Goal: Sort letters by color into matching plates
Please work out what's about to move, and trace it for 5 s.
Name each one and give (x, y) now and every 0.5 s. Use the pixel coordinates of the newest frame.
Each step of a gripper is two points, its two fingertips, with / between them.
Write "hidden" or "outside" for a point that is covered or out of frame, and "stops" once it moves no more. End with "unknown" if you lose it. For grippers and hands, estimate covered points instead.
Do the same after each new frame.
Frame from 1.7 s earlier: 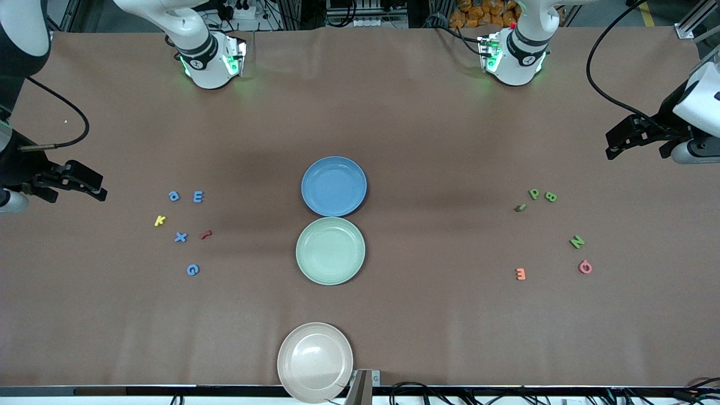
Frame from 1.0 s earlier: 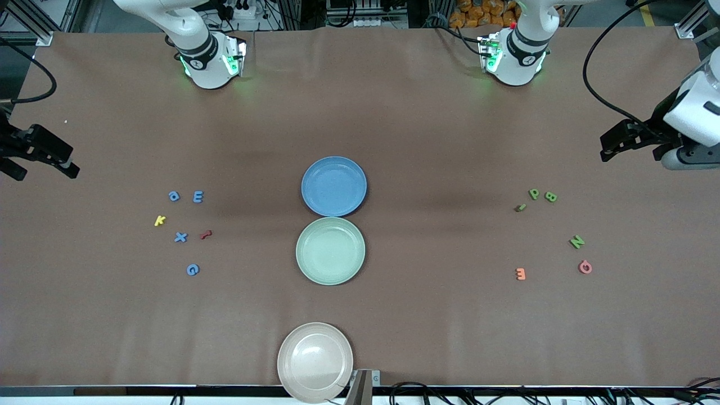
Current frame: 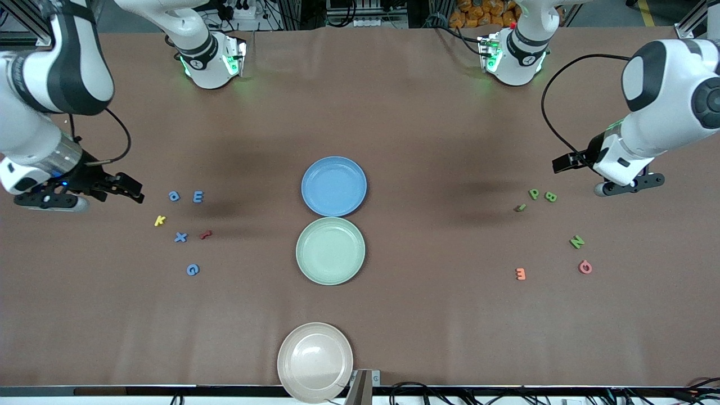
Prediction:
blue letter E: (198, 197) (198, 197) (198, 197) (198, 197) (198, 197) (198, 197) (198, 197) (199, 199) (225, 201) (270, 191) (300, 187)
robot's left gripper: (556, 170)/(590, 163) (545, 177)/(574, 167) (544, 184)/(570, 171) (535, 196)/(558, 182) (525, 196)/(546, 183) (520, 198)/(540, 184) (520, 200)/(541, 186) (524, 200)/(541, 189) (530, 199)/(537, 194) (532, 205)/(540, 200) (524, 217)/(532, 212)
robot's right gripper: (106, 198)/(140, 200) (144, 197)/(174, 199) (163, 202)/(191, 203) (177, 196)/(201, 196) (177, 195)/(198, 195) (184, 197)/(201, 196) (188, 196)/(204, 196) (195, 197)/(203, 197) (219, 202)/(226, 202) (267, 189)/(275, 190) (304, 180)/(311, 182)

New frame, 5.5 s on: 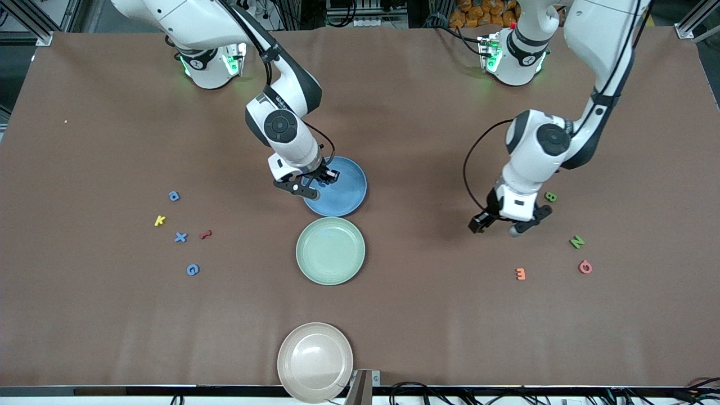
robot's left gripper: (476, 232)/(484, 227) (439, 236)/(447, 231) (390, 237)/(399, 232) (367, 243)/(375, 238) (340, 244)/(348, 240) (334, 250)/(352, 243) (352, 257)/(375, 245) (391, 258)/(418, 243) (452, 245)/(483, 237) (480, 224)/(511, 222) (499, 219)/(529, 215)
robot's right gripper: (320, 179)/(327, 181) (309, 182)/(329, 189) (242, 206)/(264, 211) (173, 219)/(197, 221) (139, 227)/(164, 226) (138, 241)/(163, 239) (161, 246)/(184, 243) (166, 241)/(188, 239) (170, 238)/(190, 236) stops

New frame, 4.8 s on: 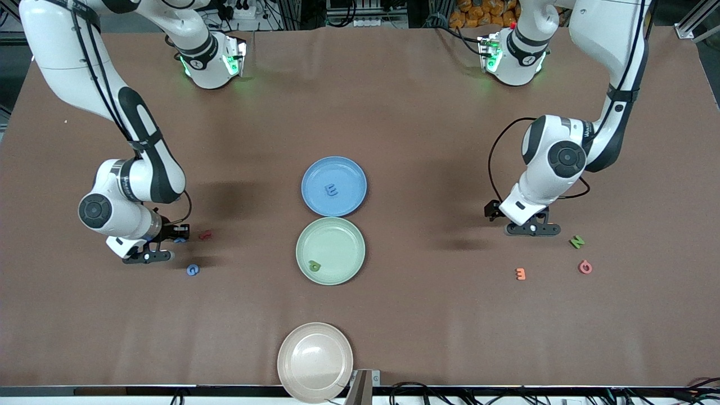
blue letter X: (181, 237) (179, 239) (175, 241) (177, 235) (249, 218) (303, 190) (333, 173) hidden (339, 173) stops
robot's left gripper: (492, 219)/(523, 219) (507, 221)/(534, 210) (525, 223)/(549, 208) (521, 222)/(543, 206) (514, 220)/(536, 204) (508, 218)/(530, 202) (509, 217)/(527, 203) (516, 214)/(523, 209) (511, 219)/(518, 214) (478, 235)/(485, 230) (429, 255)/(435, 249)
robot's right gripper: (175, 237)/(185, 236) (174, 237)/(184, 236) (168, 239)/(179, 238) (169, 232)/(180, 231) (241, 217)/(253, 217) (290, 191)/(301, 191) (317, 174)/(328, 175) (328, 164)/(339, 165) (322, 164)/(345, 166) (290, 188)/(314, 189) (229, 221)/(254, 220)

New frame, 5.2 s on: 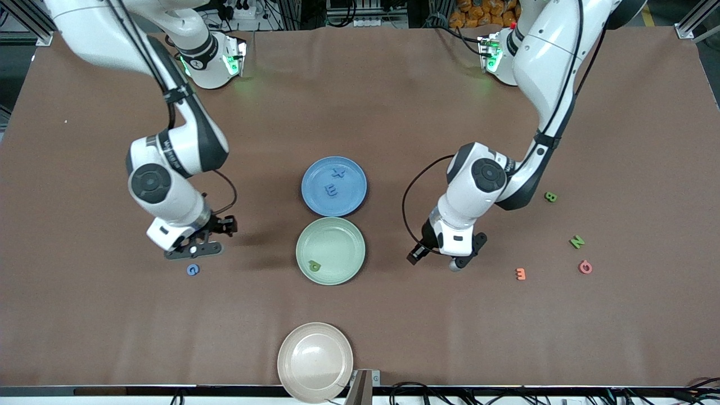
robot's left gripper: (412, 261)/(418, 255) (376, 255)/(382, 250) (345, 244)/(352, 240) (335, 243)/(345, 238) (348, 256)/(370, 244) (416, 262)/(440, 246) (452, 223)/(477, 209) (499, 203)/(522, 188) (542, 204)/(559, 184) (543, 206)/(559, 186) (540, 210)/(555, 191)
robot's right gripper: (205, 236)/(230, 233) (175, 261)/(199, 255) (172, 270)/(193, 265) (178, 275)/(197, 271) (181, 275)/(198, 272) (185, 274)/(195, 273) (195, 272)/(205, 271) (213, 265)/(223, 265) (259, 243)/(269, 244) (294, 213)/(305, 215) (326, 188)/(336, 190)

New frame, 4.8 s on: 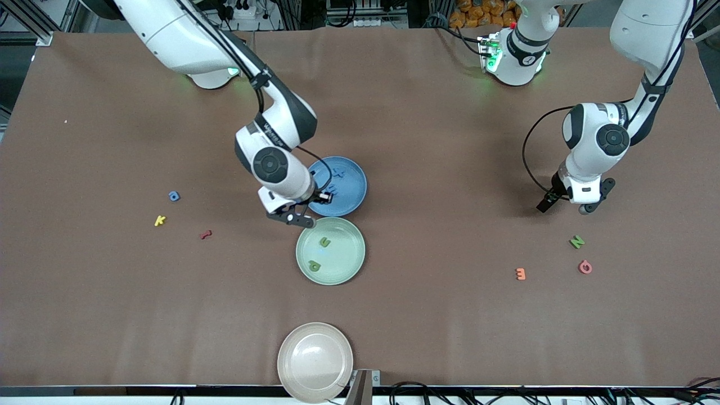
blue letter P: (173, 196) (173, 196) (173, 196) (173, 196) hidden (173, 196) (173, 196) (172, 197) (171, 198) (190, 200) (216, 204)
green letter B: hidden hidden (540, 204) (524, 216) (476, 232) (413, 247) (376, 246) (360, 249) (345, 252) stops
robot's left gripper: (541, 209)/(556, 189) (543, 210)/(553, 197) (541, 209)/(547, 202) (527, 224)/(532, 217) (472, 243)/(477, 235) (406, 259)/(411, 251) (366, 257)/(372, 251) (341, 245)/(349, 240) (353, 256)/(371, 242) (432, 271)/(449, 250) (492, 254)/(513, 235)
robot's right gripper: (311, 198)/(321, 200) (340, 181)/(349, 184) (336, 182)/(354, 188) (282, 194)/(310, 204) (177, 197)/(208, 196) (137, 209)/(164, 196) (149, 208)/(170, 196) (159, 202)/(178, 191) (165, 201)/(176, 195) (168, 202)/(175, 199) (194, 212)/(202, 209)

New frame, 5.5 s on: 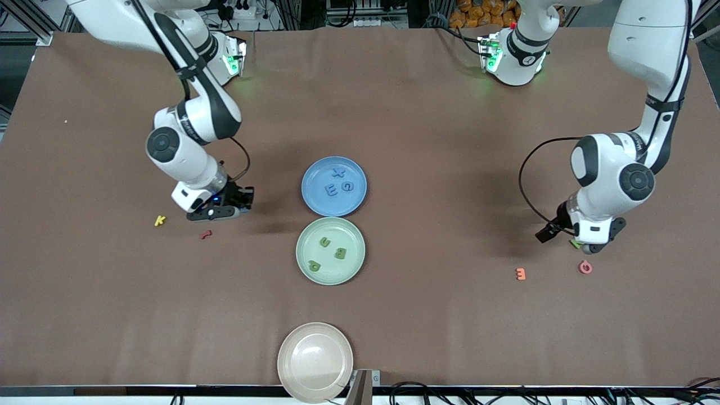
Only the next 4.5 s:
blue letter P: (243, 207) hidden hidden hidden (327, 180) stops
green letter N: (576, 242) (576, 242) (576, 242) (575, 243) (575, 244) (551, 253) (504, 257) (453, 258) (404, 258) (368, 258)
robot's left gripper: (540, 237)/(560, 218) (557, 243)/(574, 223) (571, 252)/(588, 232) (570, 254)/(588, 235) (573, 252)/(583, 241) (555, 257)/(562, 250) (507, 267)/(512, 260) (438, 261)/(443, 252) (388, 263)/(391, 254) (366, 263)/(369, 255)
robot's right gripper: (242, 207)/(250, 206) (294, 185)/(302, 185) (307, 173)/(315, 173) (298, 172)/(319, 175) (275, 180)/(303, 186) (217, 186)/(246, 193) (155, 182)/(188, 190) (94, 191)/(129, 197) (51, 191)/(89, 195) (13, 188)/(57, 194)

